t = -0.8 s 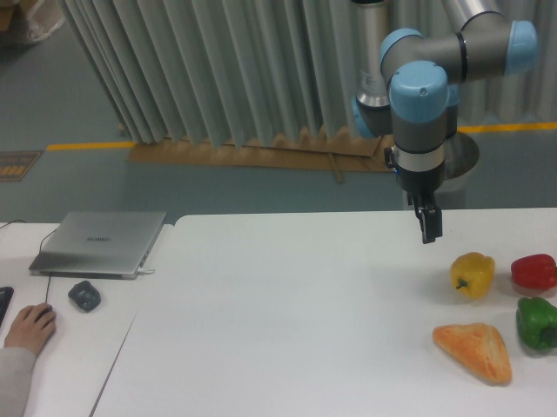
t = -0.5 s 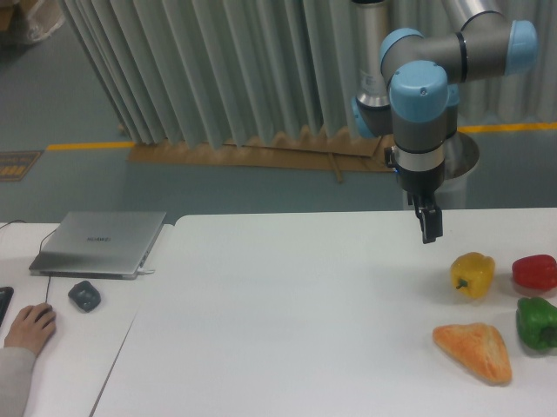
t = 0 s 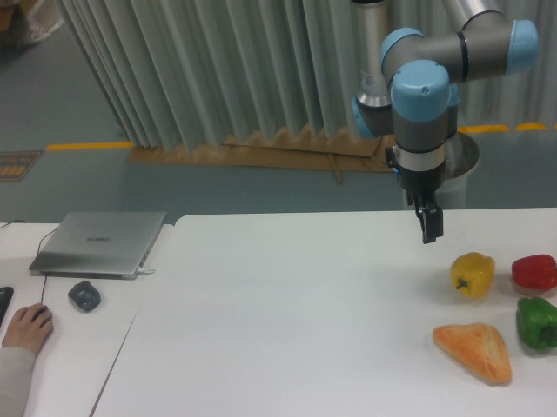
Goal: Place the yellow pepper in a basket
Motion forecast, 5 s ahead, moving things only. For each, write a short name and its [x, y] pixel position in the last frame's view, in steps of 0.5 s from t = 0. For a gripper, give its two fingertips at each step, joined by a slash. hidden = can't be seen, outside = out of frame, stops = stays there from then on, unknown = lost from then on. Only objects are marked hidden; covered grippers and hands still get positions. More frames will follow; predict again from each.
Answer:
gripper: [428, 240]/[413, 205] [431, 240]/[415, 206] [444, 239]/[426, 206] [449, 237]/[430, 205] [455, 235]/[434, 203] [455, 235]/[434, 203] [485, 227]/[447, 203] [512, 218]/[465, 202] [515, 236]/[467, 222] [496, 263]/[453, 243] [495, 268]/[454, 247]

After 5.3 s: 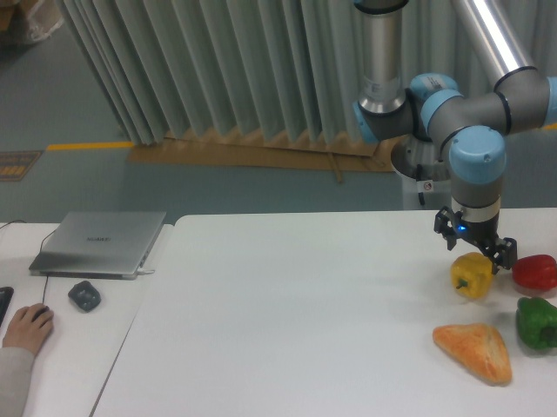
yellow bell pepper: [473, 275] [473, 275] [473, 275] [474, 277] [475, 275] [478, 267] [482, 260] hidden hidden hidden hidden
gripper: [495, 269]/[455, 247] [499, 278]/[459, 256] [494, 279]/[455, 257] [496, 283]/[457, 262] [488, 281]/[467, 269] [485, 275]/[472, 268] [495, 260]/[481, 249] outside/[544, 239] outside outside outside

